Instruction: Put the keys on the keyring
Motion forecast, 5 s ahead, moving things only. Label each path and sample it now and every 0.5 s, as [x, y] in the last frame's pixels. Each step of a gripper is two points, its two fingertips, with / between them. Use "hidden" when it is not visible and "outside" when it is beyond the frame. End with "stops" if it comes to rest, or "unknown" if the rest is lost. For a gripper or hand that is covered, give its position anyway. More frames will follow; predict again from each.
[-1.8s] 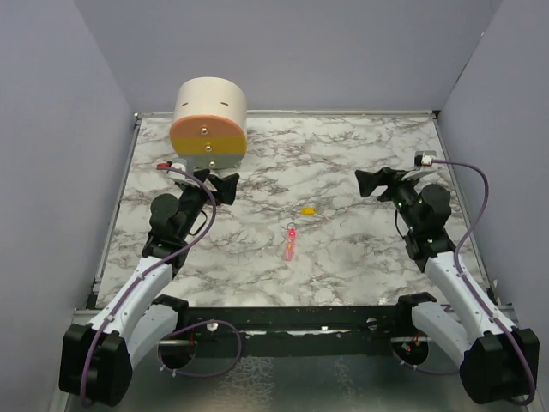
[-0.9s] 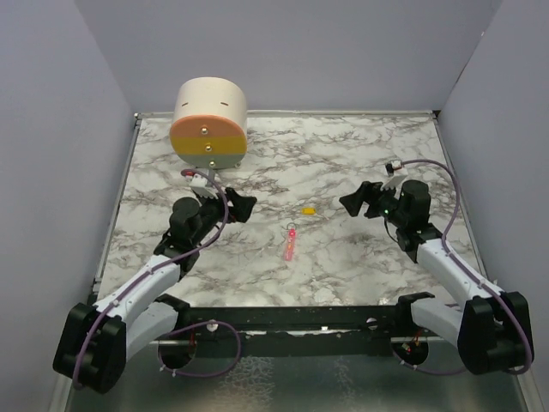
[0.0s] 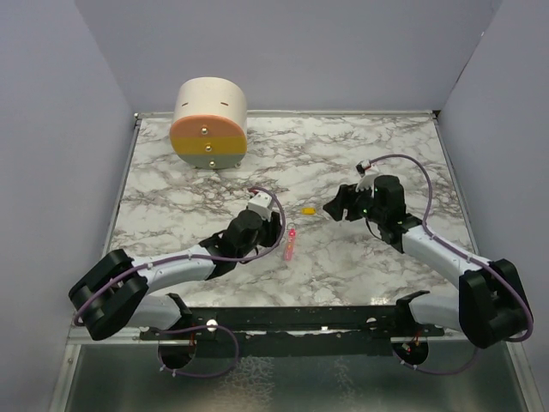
robot's right gripper: [325, 206]/[339, 203] [318, 206]/[329, 203] [316, 211]/[326, 208] [312, 206]/[320, 203] [311, 206]/[318, 204] [313, 208]/[315, 207] [314, 207]/[315, 206] [315, 203]/[316, 203] [313, 208]/[320, 206] [315, 207]/[319, 206] [317, 205]/[318, 205]

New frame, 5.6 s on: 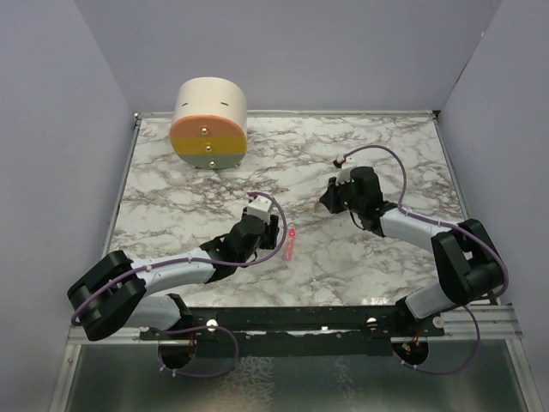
key with yellow tag: [318, 204] [319, 201] [319, 201] [320, 202] [320, 202] [320, 202] [316, 205] [318, 205] [330, 198] stops
robot's left gripper: [265, 224]/[278, 229] [268, 227]/[284, 233] [281, 226]/[297, 233] [285, 232]/[299, 238] [289, 230]/[300, 235] [291, 231]/[296, 233] [292, 217]/[295, 219] [286, 215]/[300, 223] [290, 227]/[304, 236] [295, 225]/[307, 232] [299, 226]/[303, 228]
robot's right gripper: [320, 199]/[321, 199] [321, 195]/[322, 195] [322, 197]/[323, 196] [322, 197]/[323, 197] [322, 197]/[323, 197] [323, 197]/[323, 196] [318, 200]/[318, 199] [321, 202]/[321, 202] [334, 193]/[334, 192] stops

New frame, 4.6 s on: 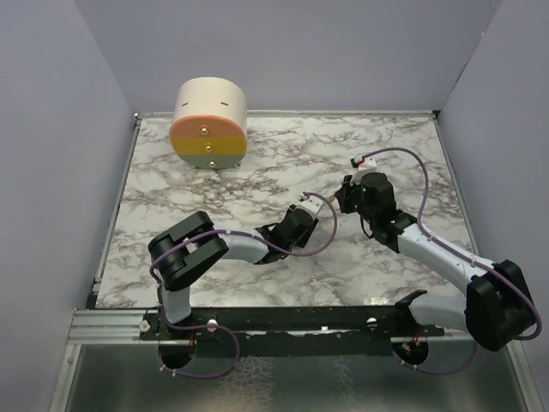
key with yellow tag: [333, 198] [333, 198] [333, 198] [333, 198] [333, 198] [333, 198] [329, 201] [319, 206] [320, 209] [326, 211] hidden
keyring with pink strap: hidden hidden [292, 237] [291, 237] [290, 236] [290, 234] [288, 227] [282, 217] [280, 215] [280, 212] [289, 202]
robot's left gripper: [297, 225]/[306, 231] [298, 226]/[302, 228] [300, 221]/[300, 221] [290, 219]/[303, 227] [290, 222]/[299, 228] [299, 222]/[300, 223] [296, 207]/[296, 207] [293, 199]/[293, 199] [289, 198]/[289, 198] [283, 196]/[283, 196] [294, 184]/[294, 184]
robot's right gripper: [336, 192]/[337, 192] [336, 192]/[337, 192] [337, 193]/[337, 193] [337, 193]/[337, 193] [336, 193]/[337, 193] [336, 193]/[337, 193] [332, 195]/[333, 195] [321, 200]/[321, 200] [323, 201]/[324, 201] [322, 203]/[332, 200] [297, 209]/[308, 203]

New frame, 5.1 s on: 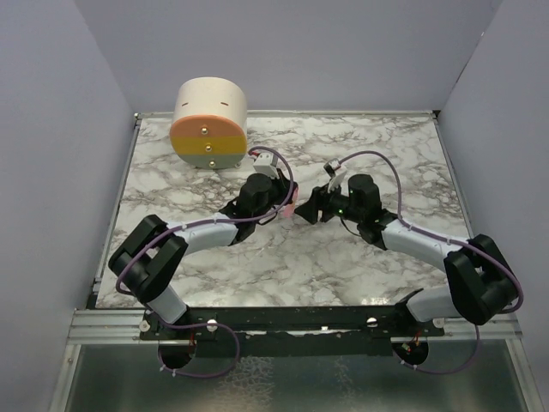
keyring with pink strap: [291, 201] [295, 198] [296, 196] [303, 199] [308, 202] [310, 198] [316, 181] [326, 159] [309, 180] [304, 210] [307, 213]
robot's left gripper: [295, 183]/[295, 183] [298, 183]/[299, 183] [296, 181]/[296, 181] [297, 187]/[297, 187] [299, 190]/[300, 190] [298, 190]/[299, 191] [278, 207]/[285, 210] [276, 209]/[283, 212] [260, 204]/[271, 206] [252, 201]/[263, 202] [252, 202]/[263, 202]
robot's right gripper: [295, 210]/[305, 204] [287, 215]/[295, 210] [296, 206]/[297, 205] [312, 201]/[313, 200] [318, 193]/[320, 193] [319, 188]/[320, 187] [324, 171]/[325, 171] [322, 171]/[323, 170] [309, 192]/[310, 192] [300, 228]/[308, 224] [299, 218]/[312, 212]

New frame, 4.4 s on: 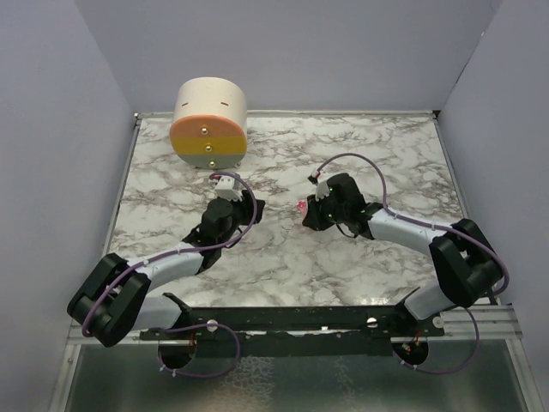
robot's left gripper: [252, 200]/[264, 201] [252, 202]/[263, 202] [252, 203]/[264, 203] [252, 204]/[264, 204] [252, 204]/[264, 205] [257, 202]/[267, 203] [271, 194]/[279, 198] [284, 196]/[293, 200] [291, 197]/[298, 201] [292, 192]/[300, 194] [293, 191]/[300, 193]
robot's right gripper: [302, 223]/[305, 222] [300, 223]/[313, 217] [297, 210]/[311, 205] [301, 210]/[311, 207] [305, 209]/[307, 208] [303, 196]/[304, 196] [297, 193]/[298, 192] [298, 195]/[299, 195] stops

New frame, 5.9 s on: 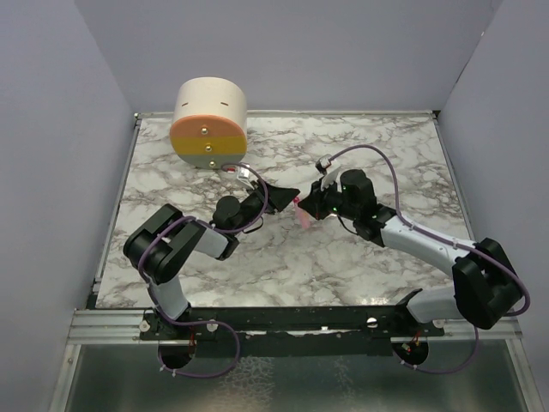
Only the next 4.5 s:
robot's left gripper: [292, 190]/[298, 189] [293, 193]/[299, 191] [293, 193]/[299, 191] [289, 196]/[294, 193] [290, 197]/[295, 193] [292, 195]/[296, 191] [291, 195]/[296, 191] [289, 193]/[294, 188] [284, 197]/[289, 191] [279, 198]/[283, 191]

